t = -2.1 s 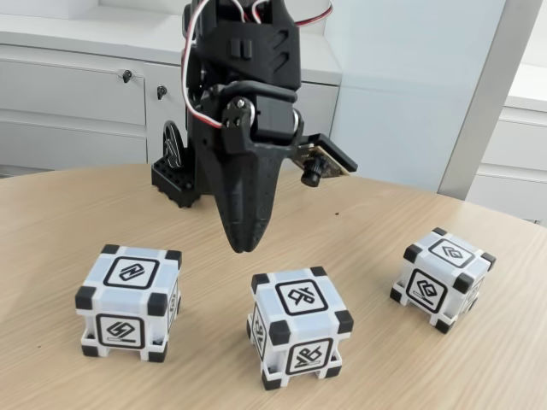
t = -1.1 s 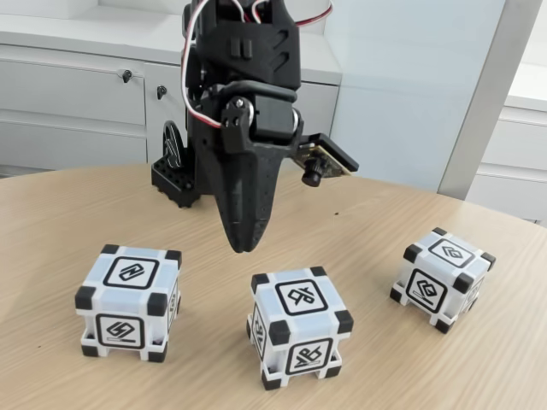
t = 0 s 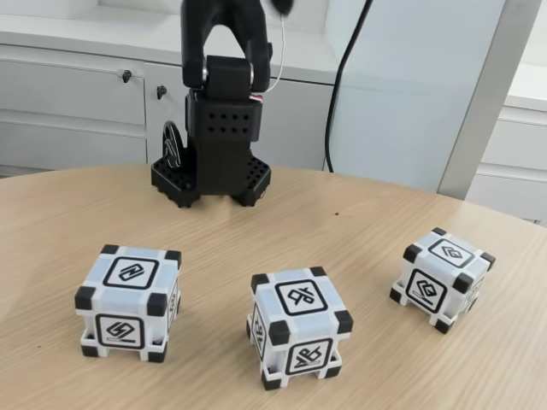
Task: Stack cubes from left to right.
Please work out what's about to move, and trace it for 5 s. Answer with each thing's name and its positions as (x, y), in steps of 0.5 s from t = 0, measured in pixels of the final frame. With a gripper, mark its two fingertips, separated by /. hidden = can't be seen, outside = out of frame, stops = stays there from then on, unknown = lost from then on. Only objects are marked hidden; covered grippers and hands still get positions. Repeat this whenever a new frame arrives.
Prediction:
black robot gripper: (279, 9)/(285, 14) (412, 63)/(437, 53) (350, 225)/(372, 240) (402, 199)/(426, 211) (442, 204)/(474, 217) (447, 224)/(520, 258) (446, 212)/(534, 252) (411, 212)/(489, 265) (414, 219)/(518, 270) (393, 229)/(495, 283) (383, 253)/(487, 315)

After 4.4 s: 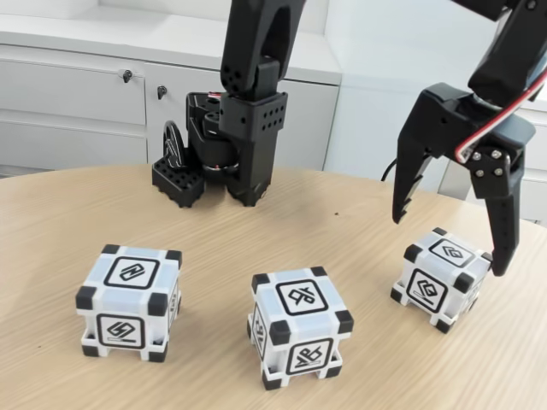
white cube with black corners: (443, 280) (443, 280) (443, 281) (444, 282) (437, 279) (484, 201) (338, 145) (112, 145) (144, 193) (150, 213) (132, 213)
black robot gripper: (397, 223)/(498, 275) (380, 253)/(484, 316) (395, 256)/(502, 312) (410, 259)/(520, 307) (411, 255)/(483, 300) (440, 183)/(532, 201) (309, 140)/(375, 142) (140, 145)/(105, 154) (157, 184)/(138, 205) (159, 201)/(142, 232) (146, 201)/(120, 234)

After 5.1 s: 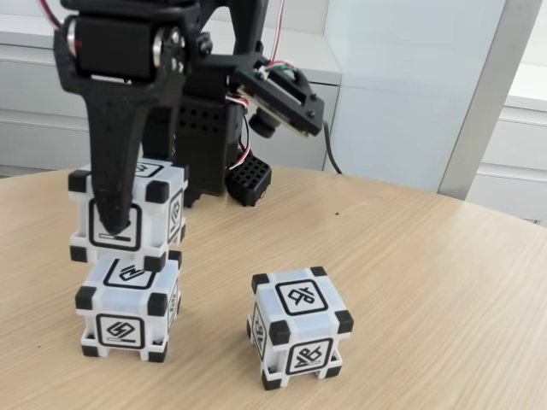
white cube with black corners: (128, 213) (128, 218) (130, 221) (126, 232) stops
white cube with black corners: (298, 326) (298, 326) (298, 326) (298, 326) (298, 326) (298, 326) (298, 326) (298, 326) (298, 326) (302, 330) (311, 340)
black robot gripper: (143, 200)/(115, 233) (143, 205)/(115, 240) (145, 207)/(117, 244) (152, 204)/(97, 242) (206, 154)/(192, 156) (253, 177)/(292, 191) (277, 207)/(323, 225) (279, 230)/(299, 266) (263, 256)/(284, 341) (263, 269)/(303, 368) (278, 285)/(341, 384)

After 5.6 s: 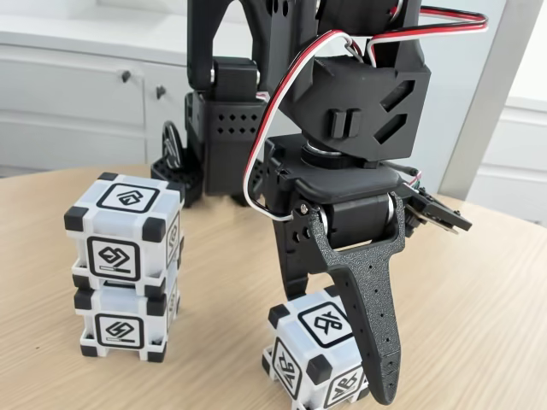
white cube with black corners: (322, 352) (320, 349) (313, 332) (307, 278) (210, 72) (200, 59) (143, 43) (107, 49) (79, 63) (62, 69) (69, 76)
black robot gripper: (297, 304)/(385, 404) (293, 309)/(356, 394) (294, 305)/(342, 368) (290, 246)/(338, 293) (219, 48)/(219, 35) (208, 55)/(205, 46) (159, 43)/(135, 35) (131, 49)/(89, 46) (111, 63)/(55, 67) (98, 69)/(34, 77) (105, 75)/(44, 86)

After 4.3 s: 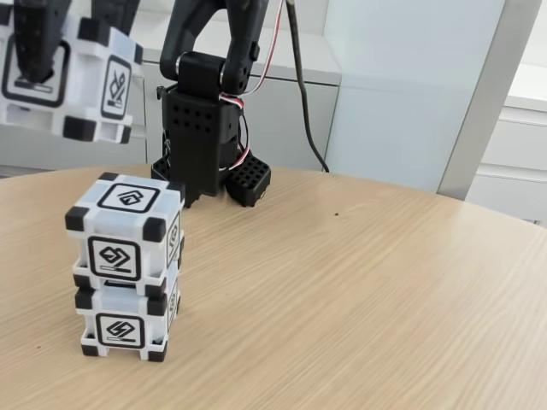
white cube with black corners: (62, 71) (61, 66) (80, 92) (81, 92) (117, 80) (144, 66) (150, 73) (159, 107) (138, 127) (133, 121) (129, 126)
black robot gripper: (99, 71)/(34, 79) (97, 66)/(33, 74) (115, 90)/(61, 102) (117, 89)/(61, 101) (140, 80)/(106, 88) (158, 68)/(142, 74) (162, 74)/(149, 80) (168, 102)/(160, 117) (154, 120)/(131, 139) (151, 114)/(125, 132) (150, 117)/(120, 138)

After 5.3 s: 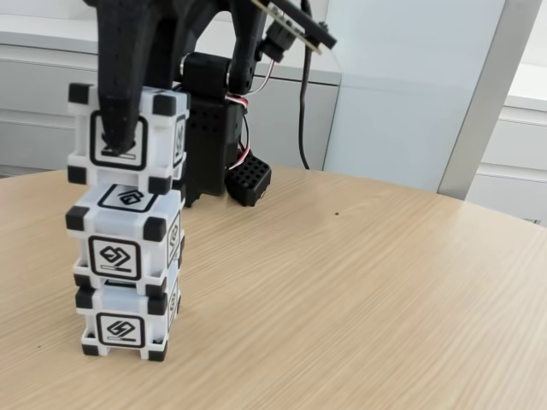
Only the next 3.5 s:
white cube with black corners: (128, 138) (121, 130) (117, 126) (117, 135) (118, 155) (119, 160) stops
black robot gripper: (150, 127)/(119, 152) (146, 121)/(108, 143) (144, 118)/(104, 139) (144, 125)/(104, 149) (146, 131)/(101, 154) outside outside (323, 123)/(338, 112)

